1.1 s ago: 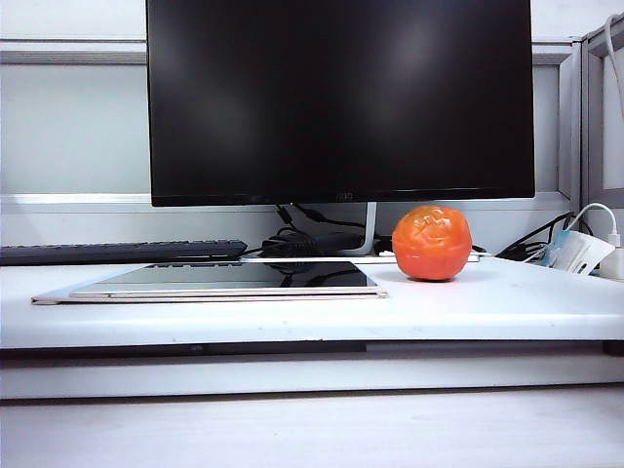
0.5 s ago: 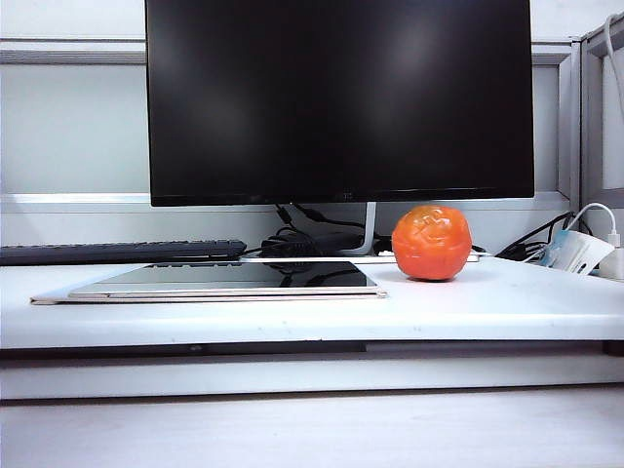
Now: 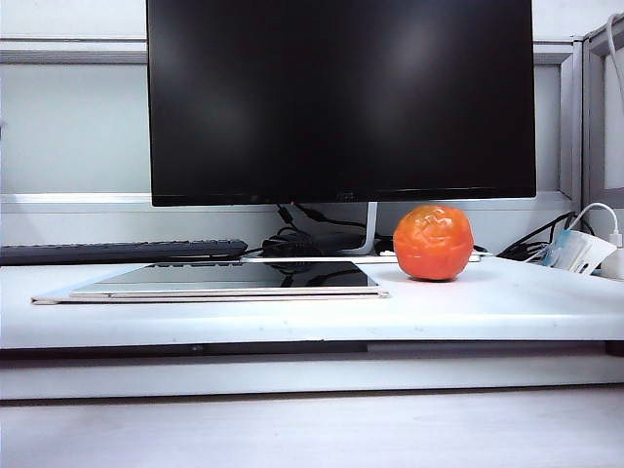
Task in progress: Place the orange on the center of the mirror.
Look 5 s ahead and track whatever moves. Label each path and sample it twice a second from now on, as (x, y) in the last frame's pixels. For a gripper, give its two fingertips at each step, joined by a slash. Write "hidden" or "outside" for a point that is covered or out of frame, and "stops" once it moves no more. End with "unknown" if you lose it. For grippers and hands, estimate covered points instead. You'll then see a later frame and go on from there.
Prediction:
orange: (433, 243) (433, 243) (432, 243) (433, 243) (439, 244) (349, 203) (271, 209) (248, 237) stops
robot's left gripper: (5, 139)/(5, 139) (4, 139)/(4, 139) (4, 139)/(4, 139) (4, 139)/(4, 139) (4, 139)/(4, 139) (4, 139)/(4, 139) (4, 139)/(4, 139) (4, 139)/(4, 139) (4, 139)/(4, 139) outside outside
robot's right gripper: outside (620, 41)/outside (442, 149)/(500, 163) (398, 209)/(451, 220) (397, 251)/(453, 253) (320, 201)/(364, 212) (217, 229)/(267, 237) (201, 246)/(259, 253) (201, 191)/(264, 205) (303, 17)/(307, 19) outside

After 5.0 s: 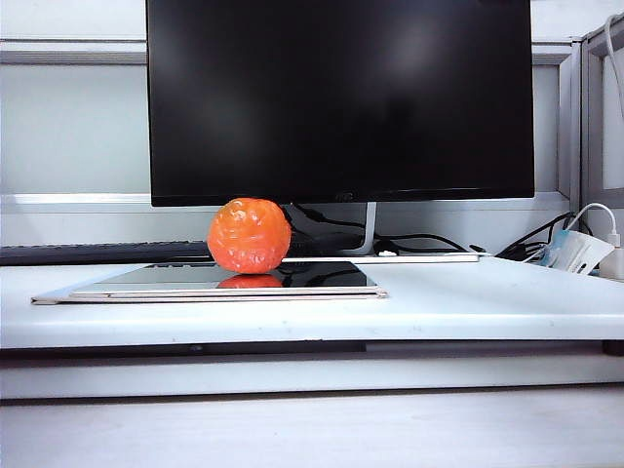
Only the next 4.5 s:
robot's right gripper: outside (550, 34)/(552, 34) outside outside outside outside outside stops

